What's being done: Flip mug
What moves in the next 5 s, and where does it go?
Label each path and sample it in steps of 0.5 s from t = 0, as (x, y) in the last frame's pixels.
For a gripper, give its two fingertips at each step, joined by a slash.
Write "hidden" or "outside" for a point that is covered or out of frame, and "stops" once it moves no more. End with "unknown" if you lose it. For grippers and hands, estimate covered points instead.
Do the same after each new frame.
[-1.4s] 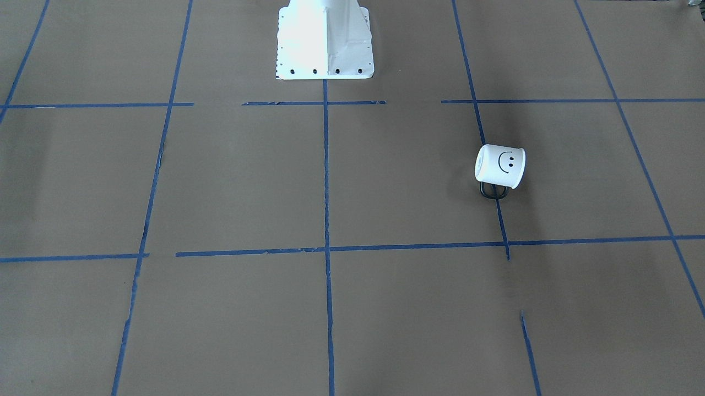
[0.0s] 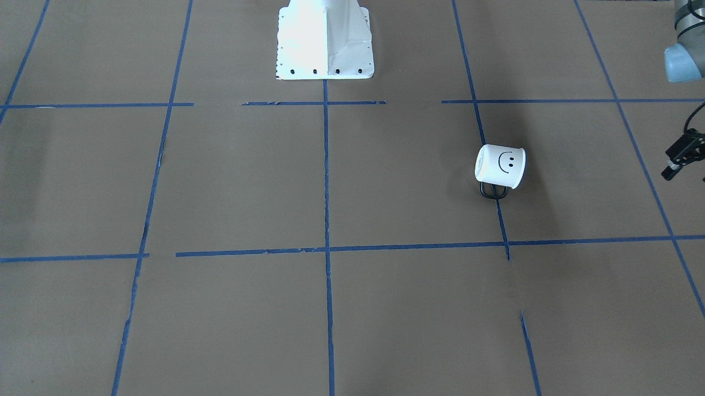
white smiley mug with black handle: (499, 169) (499, 169) (499, 169) (499, 169) (496, 168) (492, 167) (478, 166) (457, 167) (413, 173) (366, 174) (330, 181)
robot's left gripper: (704, 184)/(665, 178) (635, 172)/(608, 164) (576, 152)/(557, 132) (554, 159)/(538, 137) (510, 166)/(498, 144) (494, 167)/(484, 147) (475, 153)/(475, 151) (451, 155)/(450, 154) (406, 164)/(405, 164) (349, 175)/(347, 176) (314, 188)/(312, 189)

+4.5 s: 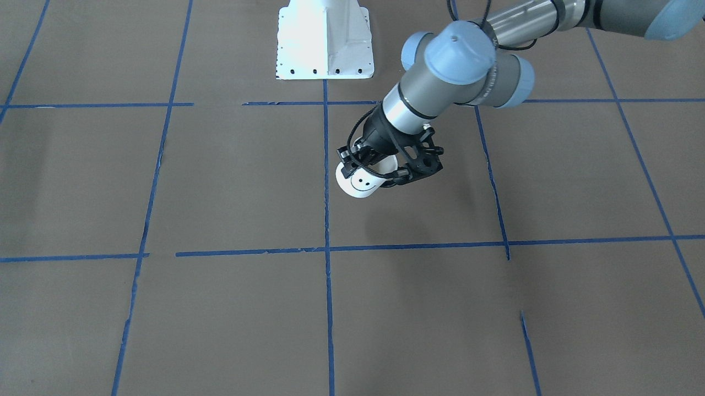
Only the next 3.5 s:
white smiley mug with black handle: (366, 174) (330, 181) (325, 178) stops
robot's left gripper: (349, 175)/(347, 176) (314, 188)/(312, 189) (309, 181)/(307, 182) (342, 164)/(309, 176) (453, 164)/(407, 168) (664, 182)/(608, 176) outside outside

